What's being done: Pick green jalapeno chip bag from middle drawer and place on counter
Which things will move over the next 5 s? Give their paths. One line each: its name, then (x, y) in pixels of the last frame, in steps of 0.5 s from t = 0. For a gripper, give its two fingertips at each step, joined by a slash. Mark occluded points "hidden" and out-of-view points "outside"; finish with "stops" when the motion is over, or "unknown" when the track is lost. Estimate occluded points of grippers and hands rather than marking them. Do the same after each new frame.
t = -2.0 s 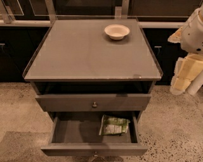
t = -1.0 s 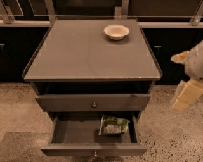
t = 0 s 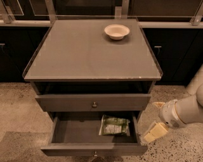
robot gripper: (153, 103)/(145, 140) (152, 110)/(141, 144) (151, 116)/(137, 149) (151, 122)/(134, 152) (148, 123)/(129, 151) (143, 123)/(124, 150) (145, 124)/(125, 150) (139, 121)/(119, 148) (133, 118)/(114, 145) (133, 118)/(114, 145) (129, 117)/(113, 144)

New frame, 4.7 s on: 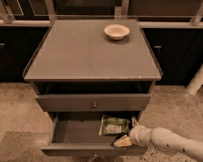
green jalapeno chip bag: (114, 125) (114, 125) (114, 125) (114, 125) (114, 125) (114, 126) (113, 128) (115, 129) (122, 129) (128, 130) (131, 124)
robot gripper: (133, 118)/(114, 145) (127, 116)/(112, 143) (121, 114)/(109, 142) (117, 114)/(109, 141) (118, 116)/(112, 142) (117, 119)/(112, 140) (117, 122)/(112, 137) (119, 124)/(115, 136) (127, 126)/(122, 138) (135, 127)/(129, 139) (138, 120)/(132, 134)

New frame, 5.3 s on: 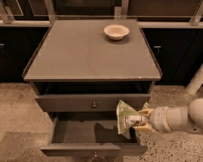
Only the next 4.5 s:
green jalapeno chip bag: (132, 117) (132, 101) (133, 99) (138, 81) (138, 59) (129, 47) (125, 42) (122, 44) (121, 46) (121, 47)
robot gripper: (139, 112)/(133, 127) (138, 96)/(133, 112) (139, 93)/(134, 110) (143, 74)/(139, 92) (145, 50)/(141, 69) (136, 39)/(133, 57) (131, 35)/(128, 51) (129, 37)/(125, 53) (128, 39)/(125, 55) (128, 40)/(124, 56)

